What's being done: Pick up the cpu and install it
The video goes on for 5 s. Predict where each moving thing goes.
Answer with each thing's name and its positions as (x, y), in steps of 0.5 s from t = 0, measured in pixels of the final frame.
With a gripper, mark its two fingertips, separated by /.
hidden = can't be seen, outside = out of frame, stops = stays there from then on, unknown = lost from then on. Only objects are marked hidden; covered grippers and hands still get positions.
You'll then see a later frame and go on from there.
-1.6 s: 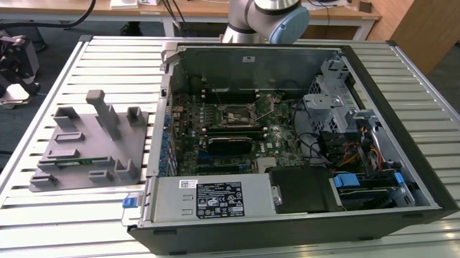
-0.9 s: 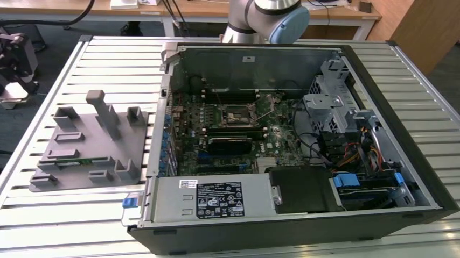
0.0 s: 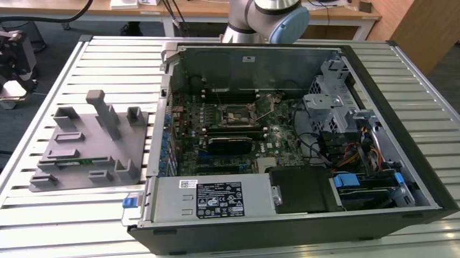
silver square CPU: (12, 90) (11, 89) (10, 88) (9, 87) (8, 86) (7, 84) (6, 83) (5, 82) (3, 81) stops
gripper: (36, 96)/(9, 98) (35, 95)/(8, 97) (34, 94)/(7, 96) (34, 93)/(6, 95) (33, 92)/(5, 94) (32, 91)/(5, 93) (31, 90)/(3, 92) (30, 89)/(2, 91) (29, 88)/(1, 90) stops

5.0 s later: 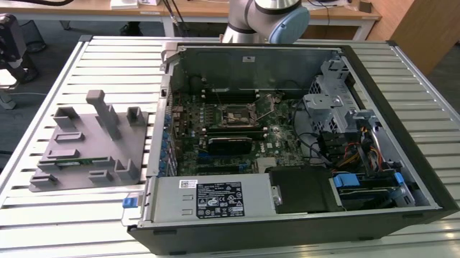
silver square CPU: (1, 78) (1, 77) (1, 76) (1, 75) (2, 74) (2, 73) (6, 73) (10, 73) (15, 73) (15, 71) (14, 69)
gripper: (28, 85)/outside (27, 84)/outside (26, 83)/outside (25, 82)/outside (24, 81)/outside (28, 81)/outside (33, 81)/(4, 83) (37, 81)/(9, 82) (42, 80)/(13, 82) (42, 79)/(13, 80) (39, 75)/(10, 77)

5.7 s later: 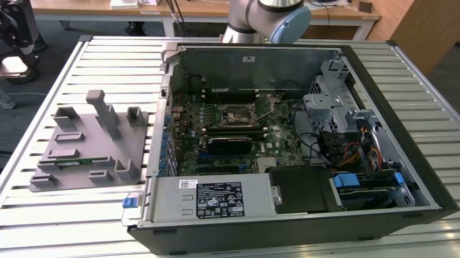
silver square CPU: (12, 67) (15, 67) (17, 67) (20, 67) (24, 67) (27, 67) (31, 67) (33, 67) (37, 67) (41, 67) (44, 67)
gripper: (38, 74)/(9, 75) (39, 73)/(9, 75) (42, 73)/(13, 75) (47, 73)/(18, 75) (51, 73)/(22, 75) (54, 73)/(25, 75) (56, 73)/(28, 75) (59, 73)/(30, 75) (62, 73)/(33, 75) (65, 73)/(37, 75) (68, 73)/(40, 75)

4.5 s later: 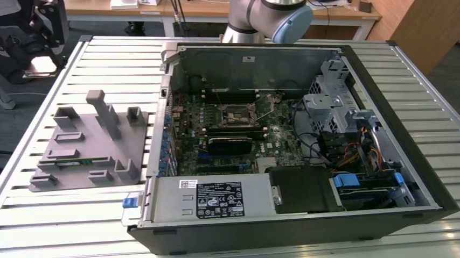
silver square CPU: (41, 67) (44, 67) (47, 67) (52, 67) (57, 67) (61, 67) (64, 67) (68, 67) (72, 67) (76, 67) (80, 67)
gripper: (65, 73)/(37, 75) (68, 73)/(40, 75) (71, 73)/(43, 75) (75, 73)/(47, 75) (79, 73)/(51, 75) (83, 73)/(54, 75) (87, 73)/(58, 75) (90, 73)/(62, 75) (94, 73)/(66, 75) (98, 73)/(70, 75) (102, 73)/(74, 75)

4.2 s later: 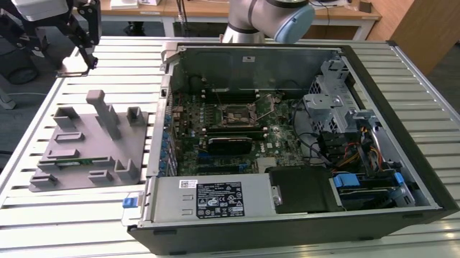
silver square CPU: (73, 67) (77, 67) (81, 67) (86, 67) (90, 67) (95, 67) (100, 67) (105, 67) (110, 67) (114, 67) (118, 67)
gripper: (96, 73)/(68, 75) (99, 73)/(71, 75) (103, 73)/(75, 74) (107, 73)/(79, 74) (111, 73)/(84, 74) (116, 73)/(88, 74) (121, 73)/(93, 74) (125, 73)/(98, 74) (130, 73)/(103, 74) (134, 73)/(107, 74) (137, 72)/(110, 74)

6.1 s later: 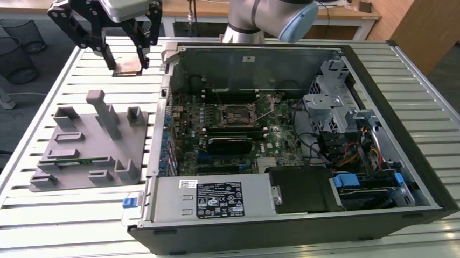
silver square CPU: (127, 67) (132, 67) (136, 67) (139, 67) (144, 67) (148, 67) (152, 67) (156, 67) (160, 67) (165, 66) (171, 66)
gripper: (145, 72)/(119, 74) (149, 72)/(123, 74) (153, 72)/(127, 74) (157, 72)/(131, 74) (161, 72)/(135, 74) (165, 72)/(139, 74) (169, 72)/(142, 74) (172, 72)/(146, 74) (176, 72)/(150, 74) (180, 72)/(155, 74) (186, 72)/(160, 74)

